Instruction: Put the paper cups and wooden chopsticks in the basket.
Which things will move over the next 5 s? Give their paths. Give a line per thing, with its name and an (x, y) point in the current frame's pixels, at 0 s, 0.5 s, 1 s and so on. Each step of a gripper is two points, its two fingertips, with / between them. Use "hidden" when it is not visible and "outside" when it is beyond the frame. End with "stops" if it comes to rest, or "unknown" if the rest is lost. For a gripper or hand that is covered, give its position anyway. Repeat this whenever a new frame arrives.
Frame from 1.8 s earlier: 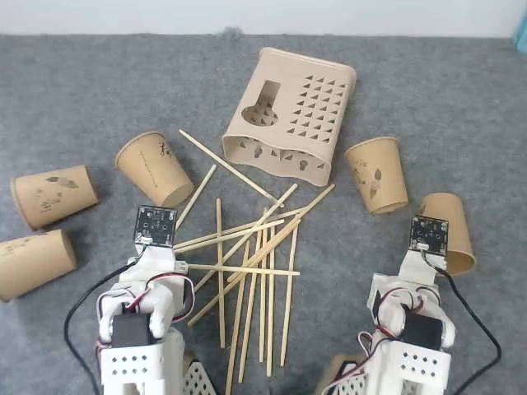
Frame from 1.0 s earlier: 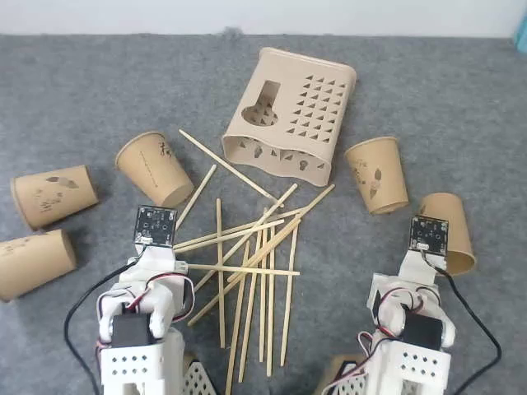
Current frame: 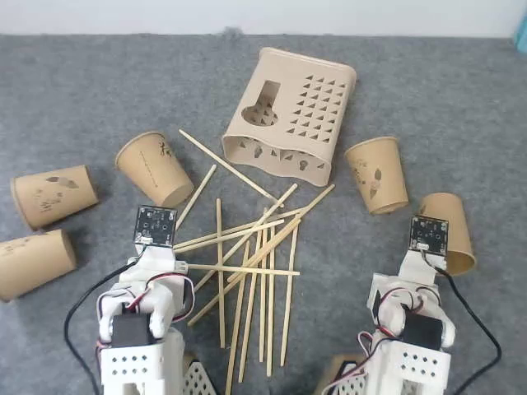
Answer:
beige plastic basket: (290, 115) (290, 115) (290, 115) (290, 115) (290, 115) (290, 114) (287, 112) (281, 108) (275, 104) stops
wooden chopstick: (223, 268) (223, 266) (218, 258) stops
left gripper: (165, 263)/(170, 263) (162, 258)/(171, 249) (148, 239)/(178, 202) (182, 192)/(203, 175) (204, 169)/(224, 150) (221, 156)/(234, 139) (226, 137)/(232, 129) (218, 112)/(227, 105) (210, 86)/(221, 81) (198, 66)/(234, 35) (132, 56)/(163, 20)
right gripper: (405, 278)/(410, 279) (418, 280)/(423, 281) stops

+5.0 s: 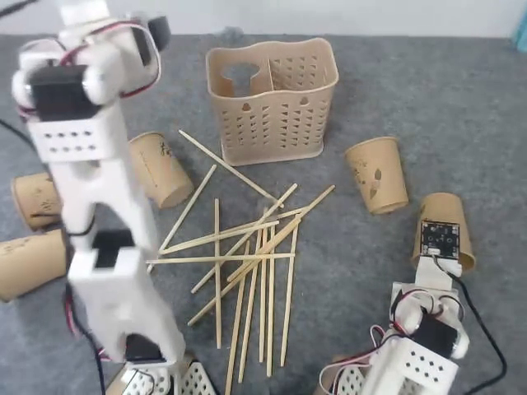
brown paper cup: (444, 233) (444, 233) (444, 233) (444, 233) (444, 233) (444, 233) (442, 233) (439, 233) (437, 238) (431, 257) (425, 270)
left gripper: (132, 56)/(163, 20) (115, 156)/(139, 135) (105, 233)/(124, 222) (111, 263)/(125, 255) (119, 259)/(131, 251) stops
right gripper: (422, 281)/(427, 282) (425, 283)/(430, 283) (427, 283)/(431, 284) (430, 282)/(436, 282) (440, 278)/(465, 273) (450, 273)/(505, 262) (453, 265)/(502, 251) (452, 255)/(476, 248) (453, 252)/(460, 253) (452, 261)/(459, 263) (450, 265)/(457, 269)

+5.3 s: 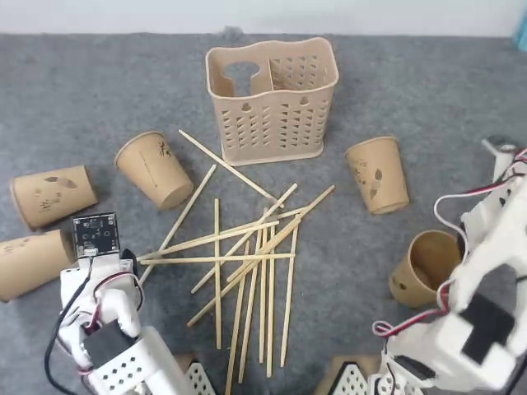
brown paper cup: (426, 268) (424, 269) (430, 263) (441, 252) (447, 229) (418, 154) (343, 80) (311, 60) (299, 59) stops
right gripper: (453, 263)/(459, 266) (448, 268)/(454, 271) (452, 264)/(459, 267) (464, 253)/(471, 256) (471, 231)/(478, 234) (444, 160)/(452, 162) (373, 91)/(381, 91) (337, 71)/(345, 71) (329, 64)/(349, 60) (334, 82)/(355, 84) (320, 125)/(335, 122)

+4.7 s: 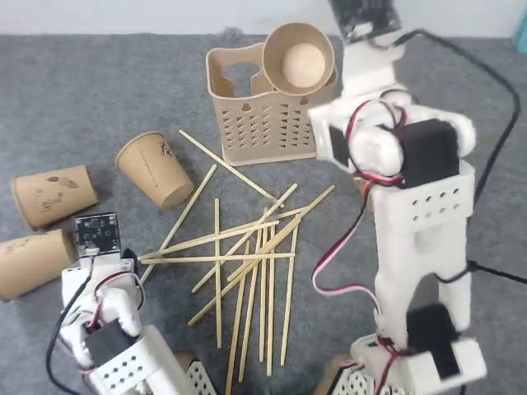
brown paper cup: (298, 60) (297, 60) (296, 56) (298, 68) stops
brown paper cup: (378, 174) (378, 174) (378, 174) (378, 174) (378, 174) (378, 174) (378, 174) (378, 174) (385, 195) (392, 216) (399, 237)
right gripper: (336, 110)/(354, 107) (310, 134)/(323, 132) (296, 85)/(308, 83) (318, 149)/(331, 146) (354, 219)/(365, 215) (376, 201)/(387, 200) (387, 148)/(404, 148) (382, 146)/(403, 145) (390, 172)/(407, 172) (398, 198)/(410, 199) (406, 224)/(413, 225)

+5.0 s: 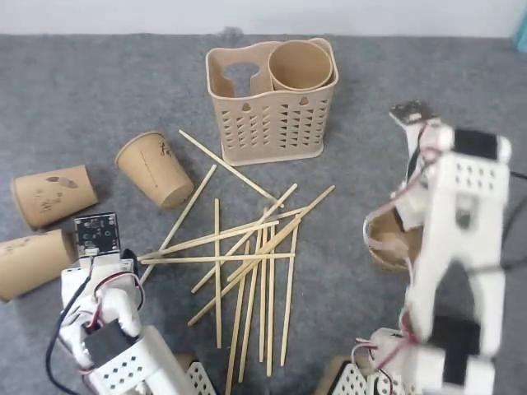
brown paper cup: (399, 237) (398, 236) (397, 235) (396, 240) (394, 262) stops
brown paper cup: (30, 264) (30, 264) (30, 264) (30, 264) (30, 264) (30, 264) (31, 264) (32, 261) (34, 259) (47, 238) (80, 209)
brown paper cup: (53, 197) (53, 197) (53, 197) (53, 197) (53, 197) (53, 197) (53, 197) (53, 197) (53, 197) (52, 188) (52, 181)
left gripper: (117, 259)/(128, 251) (117, 259)/(128, 251) (117, 259)/(128, 251) (117, 259)/(128, 251) (116, 259)/(126, 251) (98, 263)/(110, 252) (45, 277)/(63, 257) outside outside (20, 233)/(17, 226) (62, 197)/(63, 191)
right gripper: (406, 224)/(413, 225) (407, 225)/(414, 227) (407, 226)/(415, 229) (407, 233)/(415, 236) (407, 256)/(415, 259) (409, 260)/(417, 263) stops

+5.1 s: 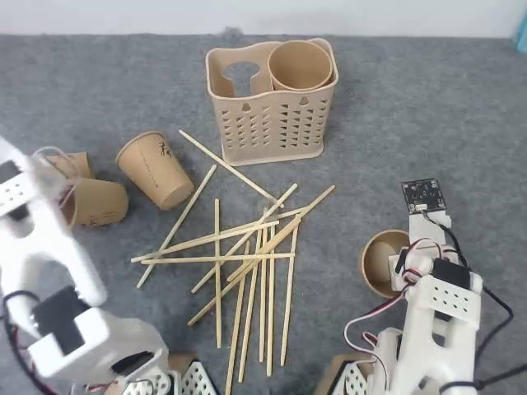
brown paper cup: (87, 202) (109, 188) (108, 188) (107, 188) (106, 188) (105, 186) (105, 184) (103, 180) stops
left gripper: (72, 188)/(75, 182) (114, 175)/(119, 170) (111, 176)/(117, 172) (108, 177)/(115, 173) (105, 178)/(114, 174) (104, 179)/(114, 175) (103, 179)/(114, 176) (102, 175)/(112, 171) (98, 175)/(109, 172) (96, 181)/(107, 180) (96, 188)/(105, 188)

